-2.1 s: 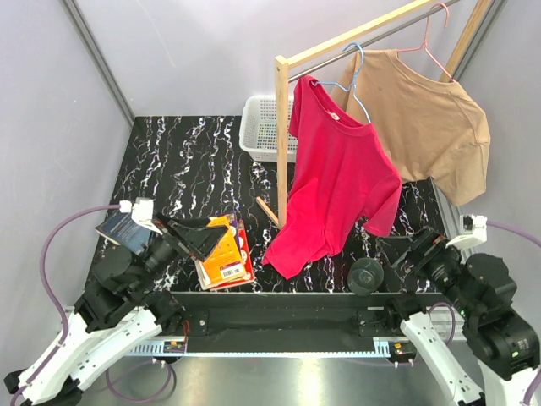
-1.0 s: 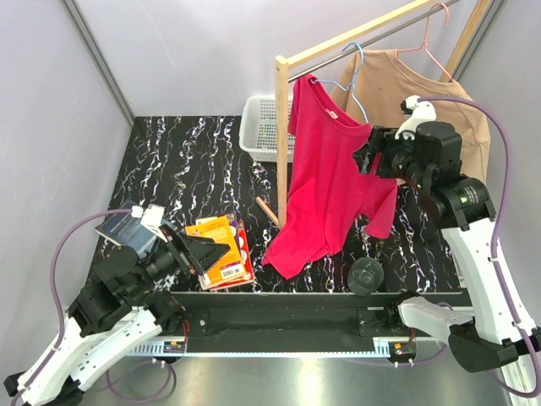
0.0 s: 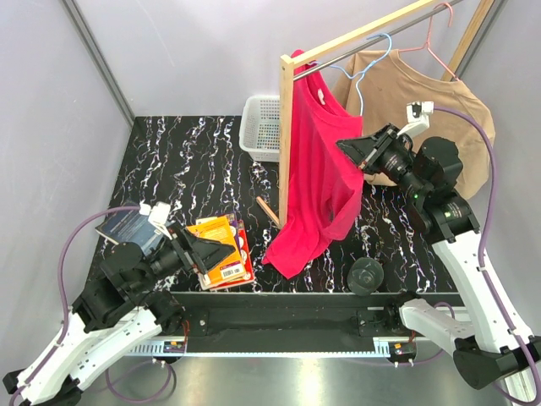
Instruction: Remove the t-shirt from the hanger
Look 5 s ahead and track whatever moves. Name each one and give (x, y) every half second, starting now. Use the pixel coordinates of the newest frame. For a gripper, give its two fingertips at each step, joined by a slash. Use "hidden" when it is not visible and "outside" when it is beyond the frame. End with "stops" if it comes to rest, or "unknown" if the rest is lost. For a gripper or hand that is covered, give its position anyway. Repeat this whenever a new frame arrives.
red t-shirt: (320, 171) (320, 156) (322, 151) (324, 166) (320, 191) (319, 209) (322, 211) (313, 207) (304, 204) (299, 203) (283, 206)
blue wire hanger: (342, 93) (347, 82) (356, 84) (354, 106) (333, 142) (318, 167) (319, 167) (302, 161) (288, 158) (282, 156) (274, 156)
tan t-shirt: (416, 125) (416, 125) (416, 125) (415, 125) (413, 125) (412, 125) (414, 126) (414, 126) (412, 127) (409, 129) (404, 133)
pink wire hanger: (423, 67) (423, 67) (422, 67) (421, 67) (421, 67) (422, 67) (425, 67) (425, 68) (421, 71) (418, 72) (413, 77)
wooden clothes rack: (368, 123) (368, 123) (367, 123) (367, 124) (367, 124) (368, 124) (373, 126) (373, 127) (369, 128) (366, 129) (361, 133)
robot's left gripper: (222, 243)/(235, 246) (219, 246)/(228, 250) (219, 247)/(227, 251) (223, 246)/(237, 247) (227, 201)/(245, 195) (257, 155)/(270, 152) (278, 158)/(295, 158) (276, 147)/(285, 141) (284, 131)/(291, 128) (295, 132)/(302, 131) (296, 132)/(296, 132)
robot's right gripper: (339, 142)/(339, 142) (334, 130)/(334, 130) (348, 118)/(348, 118) (341, 159)/(341, 159) (339, 204)/(339, 204) (338, 204)/(338, 204) (338, 205)/(338, 205) (328, 196)/(328, 196) (308, 198)/(308, 198) (303, 195)/(303, 195) (302, 194)/(311, 190)

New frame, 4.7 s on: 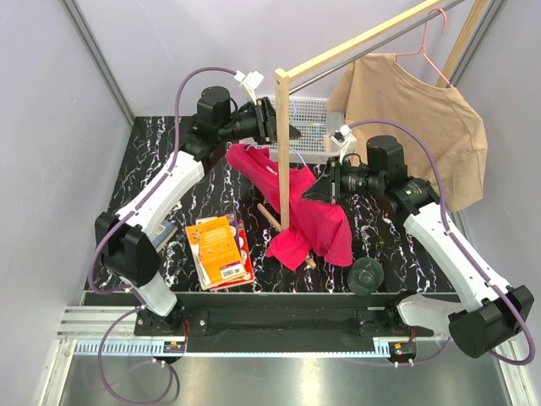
red t-shirt: (298, 203) (276, 207) (276, 203) (273, 201) (271, 200) (280, 197) (269, 200) (260, 213) stops
blue wire hanger: (281, 156) (271, 156) (266, 151) (264, 149) (264, 146) (276, 136) (278, 131) (272, 140) (268, 156) (267, 164) (281, 166)
robot's left gripper: (297, 133)/(300, 133) (297, 131)/(297, 131) (285, 121)/(285, 121) (282, 119)/(282, 119) (281, 118)/(281, 118) (266, 97)/(266, 97) (261, 91)/(261, 91) (262, 100)/(262, 100) (274, 122)/(274, 122) (278, 131)/(278, 131) (289, 131)/(290, 131)
robot's right gripper: (303, 195)/(303, 195) (301, 191)/(319, 184) (326, 201)/(351, 193) (329, 202)/(354, 196) (340, 188)/(340, 188) (380, 195)/(380, 195) (347, 194)/(358, 199) (332, 192)/(355, 191) (327, 184)/(351, 182) (320, 195)/(327, 192) (321, 197)/(321, 197)

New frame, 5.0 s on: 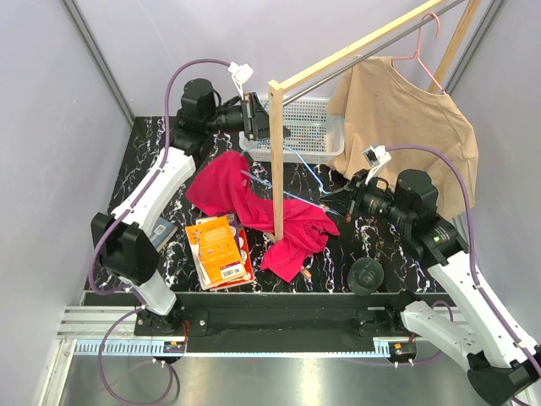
red t-shirt: (263, 214) (276, 218) stops
blue wire hanger: (282, 166) (321, 171) (351, 178) (377, 155) (376, 116) (363, 102) (350, 111) (347, 115) (353, 111) (353, 106) (363, 112)
robot's left gripper: (290, 131)/(290, 132) (267, 138)/(277, 135) (247, 198)/(255, 199) (235, 216)/(245, 218) (234, 218)/(243, 220) (231, 221)/(241, 225) (230, 226)/(240, 229) (225, 232)/(237, 234) (223, 217)/(239, 217) (252, 205)/(271, 205) (269, 213)/(288, 214)
robot's right gripper: (322, 197)/(322, 197) (350, 206)/(350, 206) (371, 223)/(371, 223) (394, 212)/(394, 212) (385, 176)/(385, 176) (370, 160)/(370, 160) (355, 169)/(364, 173) (362, 193)/(386, 201) (369, 190)/(395, 200) (375, 197)/(402, 205) (358, 209)/(383, 214)

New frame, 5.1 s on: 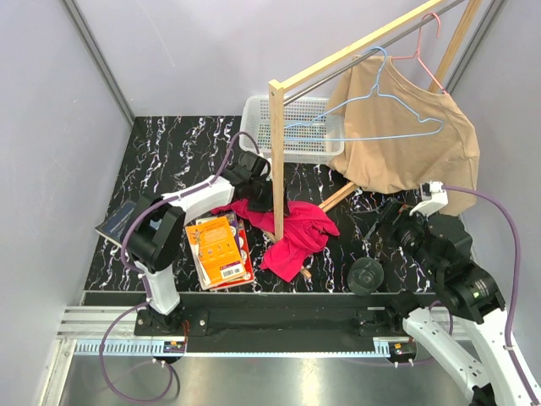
red t-shirt: (277, 222) (276, 222) (266, 210) (250, 138) (241, 77) (267, 118) (267, 138) stops
blue wire hanger: (365, 113) (359, 104) (366, 112) (366, 112) (363, 117) (353, 115) (359, 116) (355, 114) (355, 115) (368, 116) (363, 114)
robot's left gripper: (271, 213)/(288, 214) (279, 217)/(279, 217) (259, 170)/(259, 170) (238, 51)/(238, 51) (245, 11)/(245, 11) (281, 67)/(281, 67) (251, 113)/(260, 98) (223, 148)/(228, 135) (216, 174)/(228, 159) (233, 168)/(237, 163) (221, 142)/(221, 142)
robot's right gripper: (353, 213)/(378, 217) (351, 216)/(373, 217) (355, 213)/(376, 212) (357, 199)/(381, 201) (358, 196)/(380, 200) (359, 197)/(380, 202) (357, 199)/(377, 203) (353, 201)/(373, 206) stops

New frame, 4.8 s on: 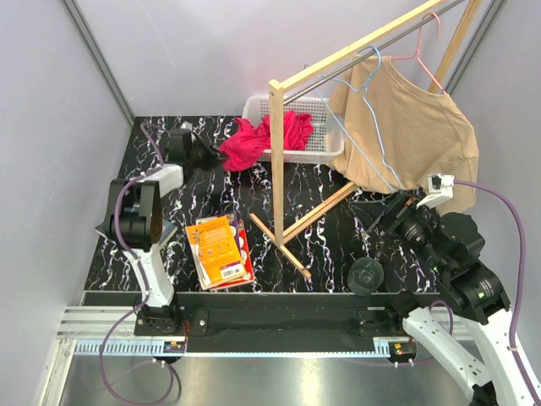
red t-shirt: (265, 139) (268, 131) (281, 132) stops
pink wire hanger: (413, 78) (413, 78) (413, 78) (413, 78) (413, 78) (413, 78) (413, 78) (412, 78) (410, 78) (417, 76) (417, 68)
robot's left gripper: (227, 156)/(227, 156) (249, 92)/(249, 92) (281, 124)/(290, 116) (255, 119)/(268, 112) (248, 168)/(261, 162) (235, 197)/(247, 195) (233, 211)/(244, 214) (231, 216)/(242, 220) stops
robot's right gripper: (351, 202)/(371, 206) (352, 203)/(372, 206) (355, 207)/(375, 210) (356, 207)/(376, 210) (362, 210)/(383, 215) (402, 174)/(434, 185) (425, 103)/(464, 119) (442, 112)/(475, 126) (431, 123)/(453, 127) (437, 118)/(438, 118) (442, 98)/(442, 98)

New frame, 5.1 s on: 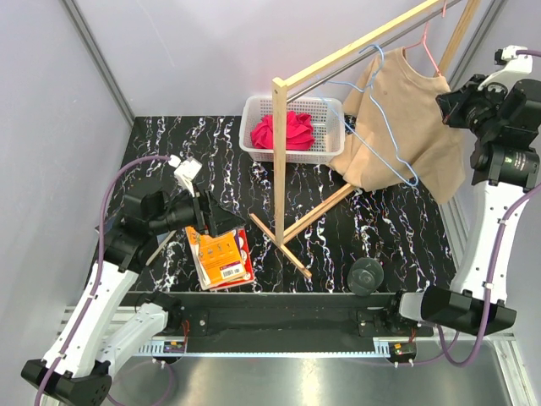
blue wire hanger: (369, 116) (358, 112) (358, 117) (363, 116) (368, 116) (372, 116) (370, 117) (366, 118) (361, 119) (364, 120) (368, 121)
tan t-shirt: (402, 127) (402, 121) (402, 124) (401, 125) (400, 125) (398, 131) (386, 166) (372, 189) (362, 190) (352, 189) (343, 189)
pink wire hanger: (417, 65) (414, 61) (413, 63) (410, 59) (407, 55) (404, 61) (392, 115) (368, 152) (350, 160) (335, 157) (324, 162)
robot's left gripper: (233, 214)/(245, 220) (233, 213)/(245, 219) (232, 213)/(244, 218) (232, 213)/(244, 218) (232, 213)/(244, 218) (232, 213)/(244, 218) (232, 213)/(244, 218) (240, 210)/(251, 211) (252, 190)/(258, 187) (267, 153)/(274, 148) (290, 138)/(293, 137)
robot's right gripper: (442, 97)/(442, 97) (440, 88)/(440, 88) (442, 86)/(442, 86) (441, 84)/(441, 84) (443, 79)/(443, 79) (441, 79)/(441, 79) (423, 135)/(423, 135) (395, 177)/(395, 177) (375, 186)/(375, 186) (366, 182)/(366, 182) (355, 186)/(355, 186)

